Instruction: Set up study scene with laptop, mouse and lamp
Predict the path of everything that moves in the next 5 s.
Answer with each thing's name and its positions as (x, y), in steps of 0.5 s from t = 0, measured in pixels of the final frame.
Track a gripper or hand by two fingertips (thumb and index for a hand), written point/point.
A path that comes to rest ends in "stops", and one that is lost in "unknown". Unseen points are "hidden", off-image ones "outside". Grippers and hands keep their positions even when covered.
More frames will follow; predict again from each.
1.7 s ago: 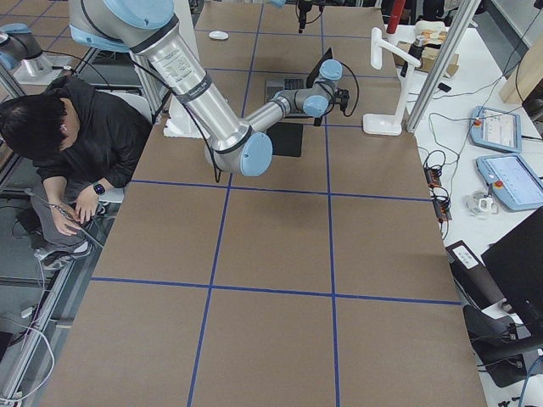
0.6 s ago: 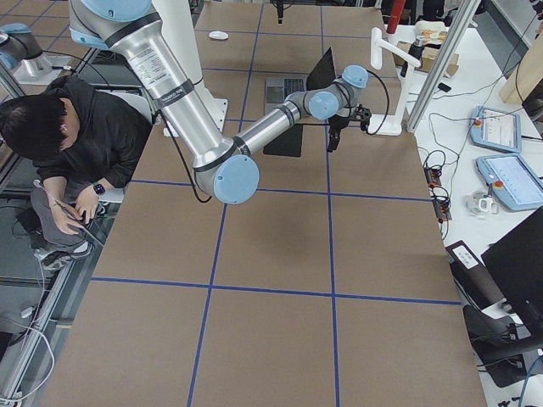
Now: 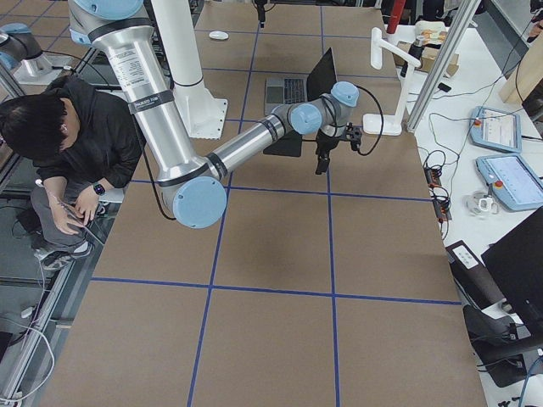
hand on the left: (81, 218)/(83, 227) (82, 216)/(84, 227) (83, 214)/(85, 225) (84, 213)/(85, 223) (83, 214)/(82, 226) (81, 215)/(80, 227) (80, 215)/(79, 226) (79, 212)/(79, 226) (78, 210)/(78, 225) (77, 207)/(78, 225) (73, 210)/(74, 227)
robot's left gripper: (262, 16)/(264, 23) (245, 15)/(246, 23) (236, 17)/(234, 25) (228, 19)/(224, 27) (224, 20)/(220, 28) (224, 24)/(220, 32) (224, 24)/(220, 32) (223, 26)/(219, 34) stops

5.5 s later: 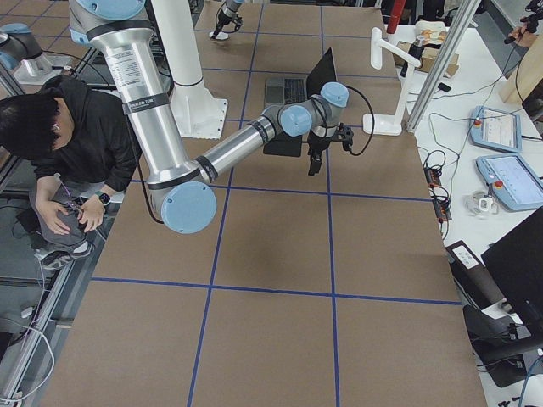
white computer mouse: (219, 36) (219, 36) (219, 36) (217, 36) (214, 36) (215, 38) (221, 48) (227, 57) (235, 66) (247, 77) (260, 94)
hand on the right: (79, 217)/(80, 223) (78, 217)/(80, 223) (77, 217)/(80, 223) (75, 215)/(78, 224) (73, 213)/(77, 226) (72, 211)/(75, 227) (72, 210)/(75, 227) (71, 209)/(74, 228) (74, 210)/(76, 228) (81, 216)/(84, 227) (79, 218)/(82, 229)
robot's left gripper: (218, 26)/(214, 34) (218, 26)/(214, 34) (217, 27)/(214, 33) (217, 27)/(214, 32) (214, 28)/(212, 32) (208, 31)/(207, 35) (211, 39)/(210, 42) (220, 49)/(219, 53) (230, 62)/(230, 67) (240, 72)/(241, 79) (252, 89)/(253, 96)
robot's right gripper: (310, 156)/(311, 174) (310, 156)/(311, 174) (310, 156)/(311, 174) (310, 155)/(311, 174) (310, 154)/(310, 173) (309, 155)/(309, 174) (306, 158)/(307, 176) (305, 160)/(306, 178) (306, 162)/(306, 180) (306, 164)/(307, 182) (310, 167)/(310, 186)

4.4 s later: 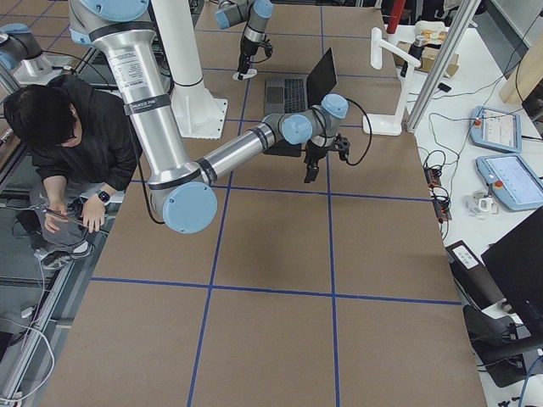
white computer mouse: (245, 75) (258, 91) (271, 107) hidden hidden hidden hidden hidden hidden hidden hidden
hand on the left: (67, 218)/(59, 231) (73, 217)/(70, 230) (79, 217)/(81, 230) (81, 217)/(84, 230) (81, 216)/(86, 231) (81, 216)/(86, 231) (81, 216)/(85, 230) (80, 216)/(84, 229) (77, 218)/(79, 231) stops
hand on the right: (81, 216)/(85, 227) (79, 218)/(82, 229) (77, 219)/(80, 231) (77, 218)/(80, 229) (77, 217)/(80, 228) (77, 217)/(80, 228) (76, 216)/(78, 227) (75, 215)/(77, 226) (72, 216)/(73, 227) (74, 218)/(77, 229) outside
robot's left gripper: (239, 70)/(240, 76) (250, 87)/(251, 94) (265, 103)/(266, 111) (277, 114)/(277, 123) (283, 120)/(283, 129) (283, 122)/(283, 132) (282, 123)/(282, 133) (280, 124)/(279, 134) (281, 121)/(280, 135) (288, 111)/(288, 124) (290, 77)/(291, 88)
robot's right gripper: (306, 163)/(307, 182) (310, 167)/(310, 185) (312, 168)/(312, 187) (313, 168)/(312, 187) (313, 168)/(312, 187) (313, 168)/(312, 187) (313, 168)/(312, 186) (313, 167)/(313, 186) (313, 165)/(313, 184) (317, 161)/(317, 180) (324, 161)/(324, 180)

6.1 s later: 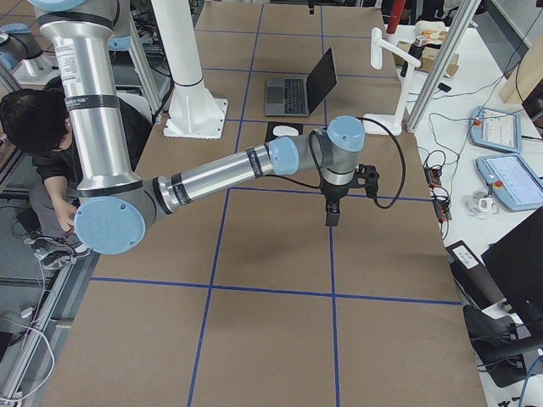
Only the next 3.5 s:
robot's left gripper: (316, 1)/(313, 11) outside outside outside outside stops
robot's right gripper: (328, 198)/(330, 224) (308, 239)/(307, 269) (286, 264)/(279, 295) (285, 267)/(276, 299) (284, 269)/(275, 300) stops

